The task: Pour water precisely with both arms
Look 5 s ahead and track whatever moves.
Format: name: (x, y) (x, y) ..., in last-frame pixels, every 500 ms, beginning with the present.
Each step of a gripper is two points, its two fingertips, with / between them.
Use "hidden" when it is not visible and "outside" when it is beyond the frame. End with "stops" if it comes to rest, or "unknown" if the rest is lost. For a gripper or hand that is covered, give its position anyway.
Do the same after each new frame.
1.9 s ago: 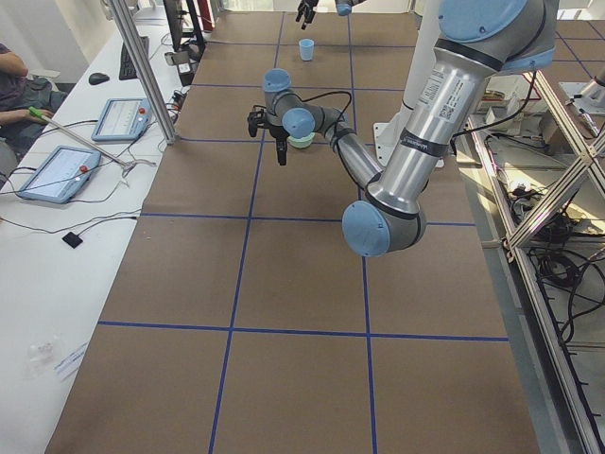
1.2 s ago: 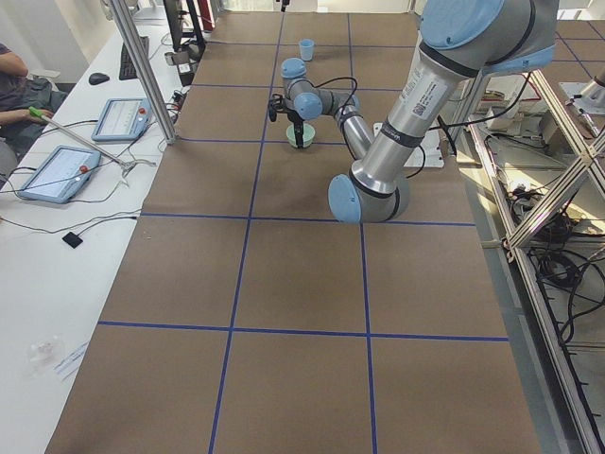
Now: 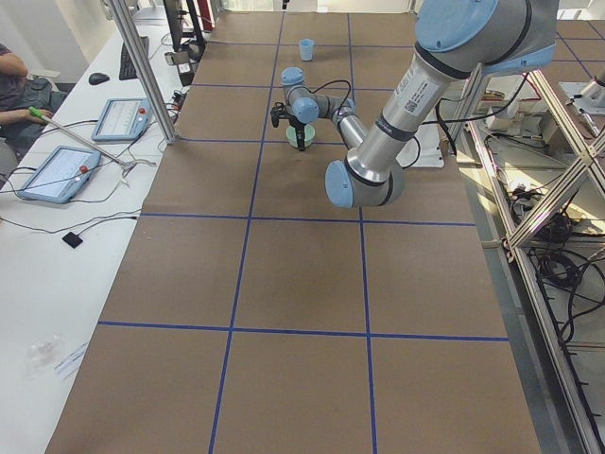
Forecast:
pale green bowl: (301, 136) (294, 129) (287, 122) (288, 150) (294, 207) (296, 237) (297, 252) (298, 264) stops
robot's left gripper: (303, 151)/(303, 141) (304, 148)/(304, 144) (294, 134)/(294, 134) (281, 154)/(282, 153) (286, 218)/(286, 218) (298, 264)/(298, 264) (296, 276)/(296, 275) (281, 277)/(284, 258) (260, 282)/(270, 254) (236, 295)/(248, 265) (232, 307)/(242, 274)

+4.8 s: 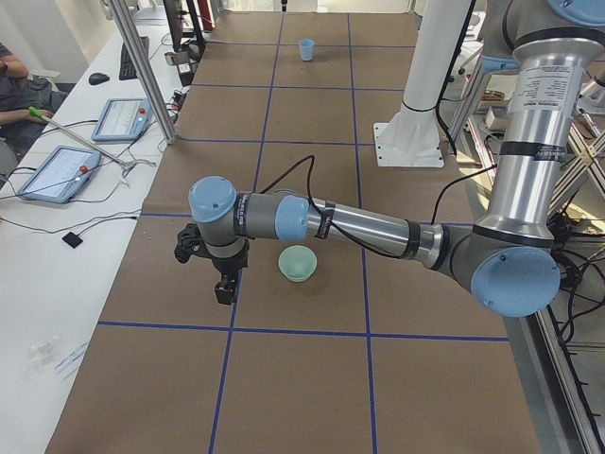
robot's left gripper: (233, 300)/(244, 268) (230, 305)/(240, 271) (226, 307)/(237, 274) (230, 320)/(240, 287) (234, 323)/(242, 289) (232, 315)/(241, 282) (238, 320)/(247, 287) (251, 331)/(258, 297) (252, 325)/(260, 291) (258, 319)/(266, 285) (259, 319)/(266, 286)

